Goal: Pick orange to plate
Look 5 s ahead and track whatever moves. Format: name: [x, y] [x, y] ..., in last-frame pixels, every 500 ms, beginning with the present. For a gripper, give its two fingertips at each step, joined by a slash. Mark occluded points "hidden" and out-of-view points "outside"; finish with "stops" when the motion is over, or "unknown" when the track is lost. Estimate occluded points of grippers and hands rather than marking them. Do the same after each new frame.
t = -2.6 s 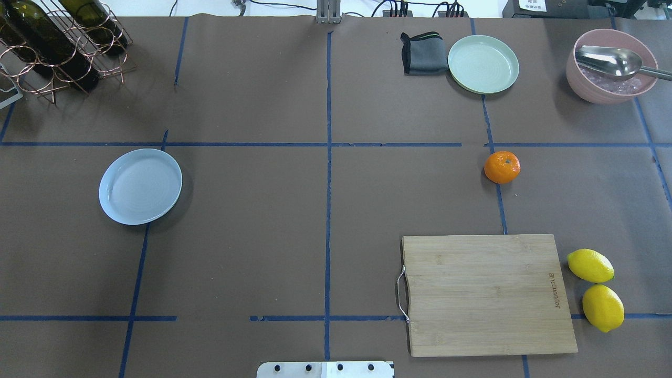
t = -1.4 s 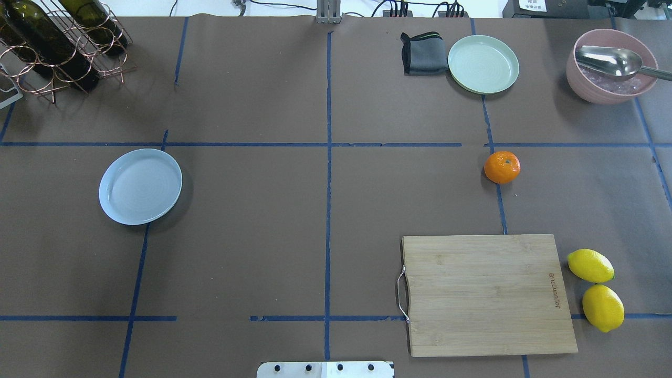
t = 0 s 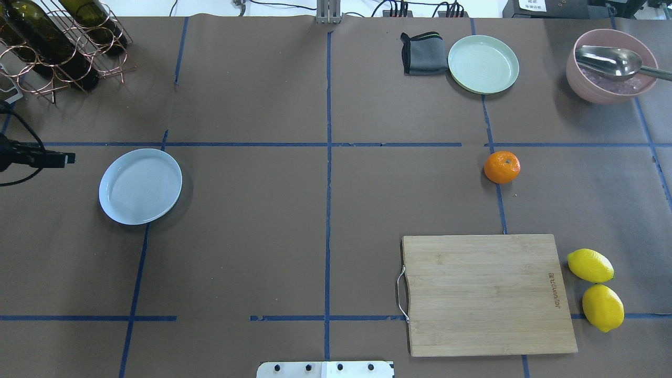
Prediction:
light blue plate: [141, 186] [141, 186] [141, 186] [142, 186] [157, 180] [196, 160] [272, 144] [325, 166] [326, 169] stops
robot's left gripper: [43, 152]/[77, 161] [76, 174]/[104, 176] [100, 182]/[112, 182] [103, 183]/[110, 183] [117, 177]/[118, 177] [176, 141]/[176, 141] [257, 139]/[257, 139] [285, 164]/[286, 164] [277, 166]/[293, 165] [227, 142]/[262, 147] [99, 95]/[135, 114]
robot's right gripper: outside outside outside outside outside outside outside outside outside outside [668, 123]/outside

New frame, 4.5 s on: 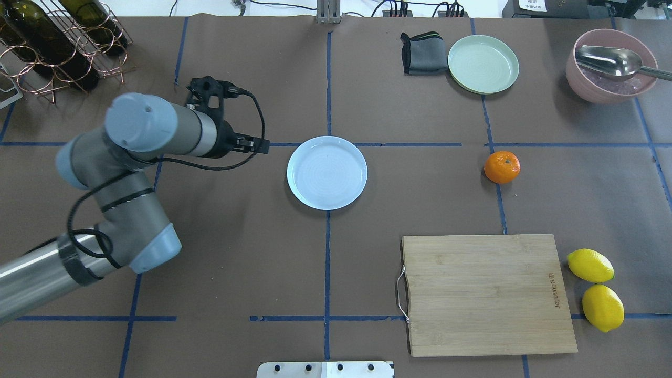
orange: [502, 167] [502, 167] [502, 167] [502, 167] [502, 167] [502, 167] [502, 167] [502, 167] [469, 164] [416, 159] [382, 155]
robot's left gripper: [221, 139]/[256, 145] [87, 92]/[123, 112] outside outside outside outside stops
robot's right gripper: outside [666, 124]/outside [628, 118]/[661, 105] [574, 120]/[605, 105] [498, 141]/[533, 129] [488, 156]/[523, 144] [488, 166]/[523, 153] [484, 174]/[518, 161] [478, 172]/[507, 161] [417, 162]/[446, 153] [333, 162]/[364, 158]

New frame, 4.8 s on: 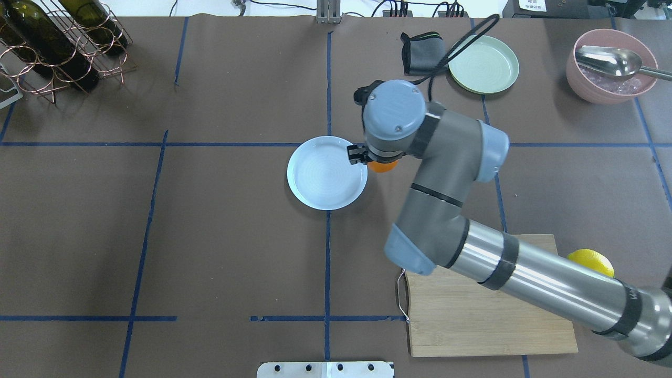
orange: [382, 155] hidden hidden hidden [327, 169] stops
robot's right gripper: [360, 160]/[391, 154] [314, 168]/[344, 165] [314, 171]/[343, 168] [305, 168]/[342, 166] [337, 123]/[376, 118] [490, 72]/[528, 56] [648, 80]/outside outside outside outside outside

